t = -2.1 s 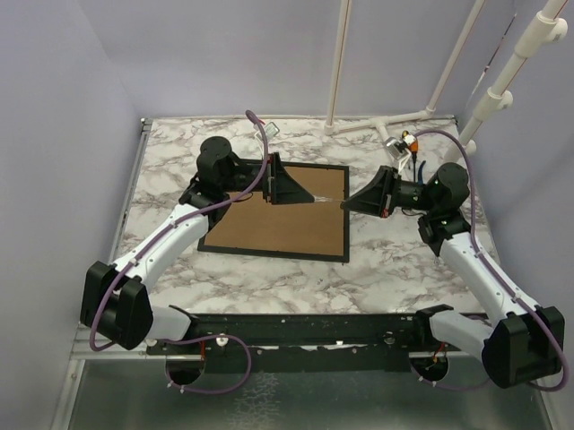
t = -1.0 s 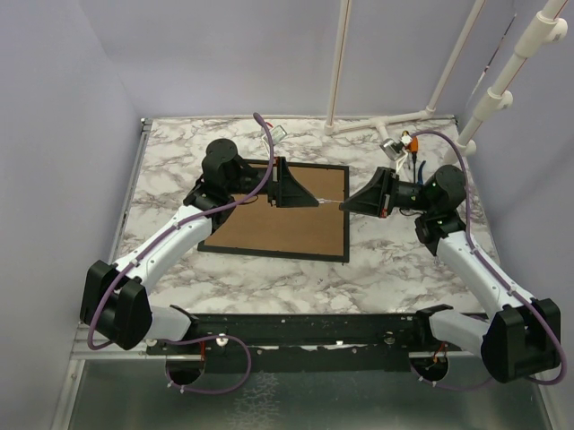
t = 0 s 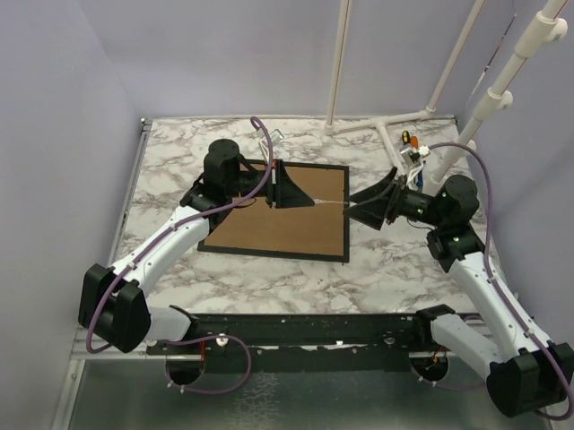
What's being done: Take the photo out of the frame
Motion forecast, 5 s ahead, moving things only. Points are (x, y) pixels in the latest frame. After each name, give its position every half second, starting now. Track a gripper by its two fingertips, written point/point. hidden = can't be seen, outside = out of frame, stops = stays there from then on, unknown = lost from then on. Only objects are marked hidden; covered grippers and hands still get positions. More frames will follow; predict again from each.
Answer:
thin clear-handled screwdriver: (316, 201) (311, 194) (305, 187) (296, 182) (280, 179) (286, 182) (298, 192) (306, 188) (313, 181) (302, 180) (298, 185)
robot's left gripper: (313, 201)/(314, 202) (308, 195)/(308, 196) (303, 187)/(303, 188) (293, 181)/(294, 181) (277, 179)/(278, 179) (287, 181)/(288, 181) (298, 190)/(299, 190) (308, 188)/(309, 188) (313, 181)/(315, 180) (302, 181)/(304, 181) (298, 185)/(299, 185)
robot's right gripper: (345, 210)/(350, 197) (359, 206)/(374, 193) (362, 208)/(379, 198) (365, 209)/(382, 201) (363, 209)/(380, 203) (359, 204)/(376, 206) (356, 204)/(374, 214) (349, 199)/(365, 208) (348, 185)/(359, 192) (346, 191)/(355, 196) (345, 201)/(351, 203)

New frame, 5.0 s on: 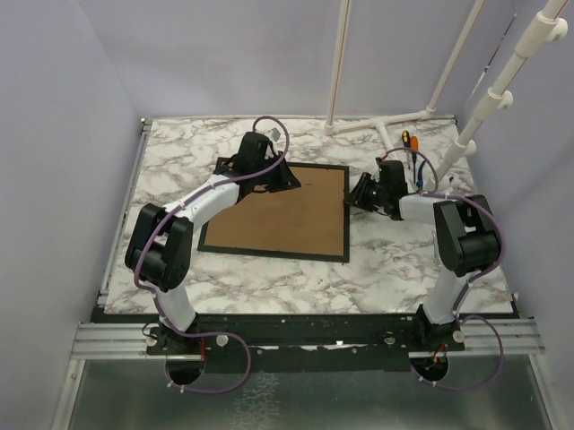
black picture frame with brown backing: (278, 208) (281, 215) stops
thin clear-handled screwdriver: (298, 185) (298, 190) (305, 195) (317, 199) (323, 201) (328, 203) stops
robot's left gripper: (298, 185)/(299, 184) (295, 189)/(297, 189) (306, 199)/(308, 199) (320, 200)/(322, 200) (326, 204)/(328, 203) stops
robot's right gripper: (345, 201)/(351, 203) (344, 213)/(348, 214) (345, 222)/(359, 225) (358, 212)/(364, 215) (358, 211)/(359, 212) (356, 206)/(357, 207) stops

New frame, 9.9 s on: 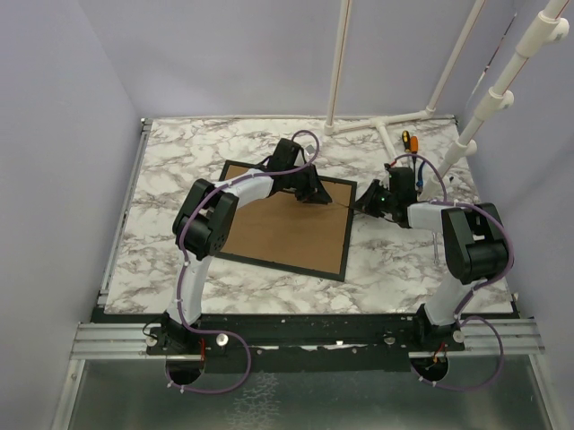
black picture frame with brown backing: (281, 217) (283, 216) (286, 215) (288, 214) (287, 213) (286, 213) (275, 216) (267, 219) stops
thin clear-handled screwdriver: (331, 202) (334, 200) (339, 199) (342, 197) (344, 200) (345, 205) (334, 209) (317, 201) (282, 202) (247, 215) (234, 224)
robot's left gripper: (330, 201)/(331, 200) (332, 200)/(333, 199) (338, 198)/(340, 198) (340, 198)/(342, 198) (345, 199)/(347, 198) (352, 207)/(354, 206) (344, 212)/(346, 211) (323, 193)/(324, 192) (281, 212)/(283, 212) (247, 227)/(248, 226) (237, 229)/(239, 228)
robot's right gripper: (352, 206)/(353, 207) (353, 205)/(353, 205) (356, 204)/(356, 204) (357, 203)/(357, 203) (357, 202)/(357, 202) (355, 201)/(355, 201) (348, 203)/(348, 203) (338, 207)/(339, 207) (329, 188)/(345, 188) (317, 176)/(331, 167) (309, 181)/(318, 170)

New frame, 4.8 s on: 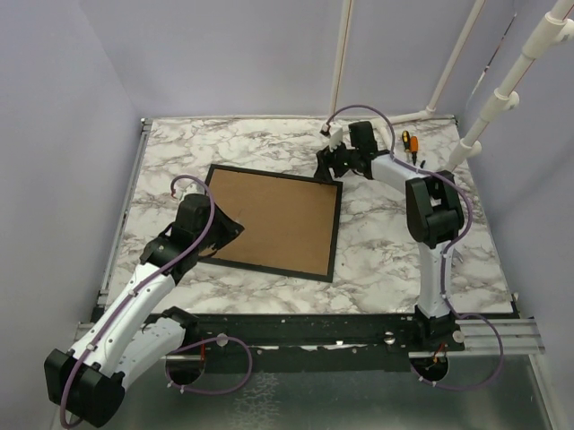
thin clear-handled screwdriver: (237, 224) (231, 223) (227, 223) (223, 222) (224, 221) (222, 225) (217, 232) (215, 237) (220, 233) (247, 226) (289, 218)
robot's left gripper: (240, 229)/(242, 227) (233, 226)/(234, 225) (227, 223)/(228, 222) (225, 223)/(227, 222) (229, 223)/(230, 222) (227, 228)/(229, 227) (217, 236)/(219, 235) (215, 241)/(216, 240) (220, 237)/(221, 236) (251, 222)/(252, 221) (290, 223)/(292, 222)
robot's right gripper: (313, 177)/(325, 167) (308, 183)/(313, 177) (314, 185)/(318, 181) (321, 186)/(324, 185) (336, 212)/(340, 211) (319, 231)/(335, 233) (312, 210)/(327, 209) (318, 212)/(327, 212) (324, 215)/(326, 216) (324, 212)/(341, 219) (321, 207)/(333, 201)

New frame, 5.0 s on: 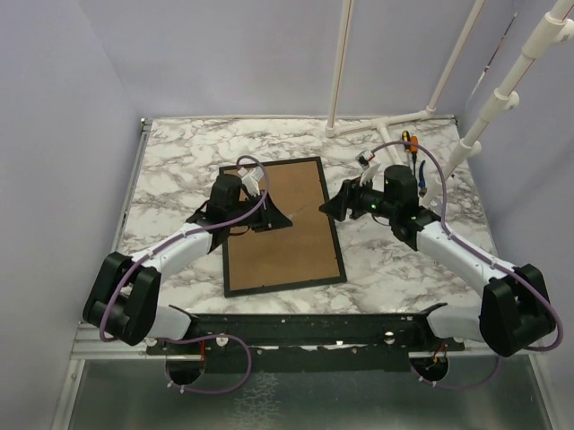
thin clear-handled screwdriver: (290, 218) (305, 220) (309, 221) (311, 224) (311, 224) (313, 225) (317, 224) (317, 216) stops
robot's left gripper: (290, 223)/(291, 222) (305, 227)/(306, 227) (309, 228)/(309, 229) (311, 230)/(312, 230) (310, 232)/(311, 232) (311, 232)/(311, 232) (310, 214)/(316, 222) (314, 209)/(317, 211) stops
robot's right gripper: (321, 207)/(334, 201) (320, 207)/(328, 203) (323, 213)/(325, 212) (325, 216)/(324, 216) (325, 219)/(324, 219) (325, 221)/(325, 221) (327, 224)/(327, 224) (329, 215)/(329, 215) (329, 209)/(329, 209) stops

